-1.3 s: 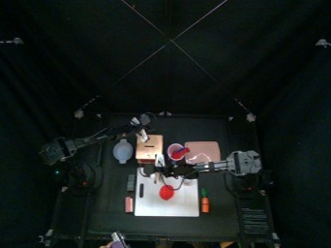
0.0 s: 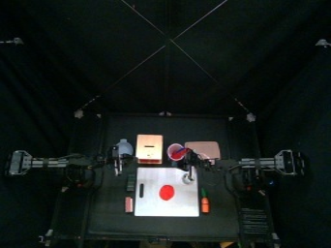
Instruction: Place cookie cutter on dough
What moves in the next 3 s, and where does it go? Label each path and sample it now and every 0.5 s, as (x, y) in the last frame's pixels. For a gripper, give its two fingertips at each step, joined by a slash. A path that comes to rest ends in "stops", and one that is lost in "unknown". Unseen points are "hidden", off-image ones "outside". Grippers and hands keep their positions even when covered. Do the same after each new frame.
left gripper: (131, 157)/(131, 160) (130, 158)/(130, 160) (136, 163)/(136, 166) (140, 165)/(140, 167) stops
right gripper: (176, 166)/(176, 164) (176, 167)/(177, 164) (183, 176)/(185, 161) (185, 181)/(190, 164) (184, 184)/(188, 167) (182, 187)/(185, 171) (180, 189)/(182, 174)

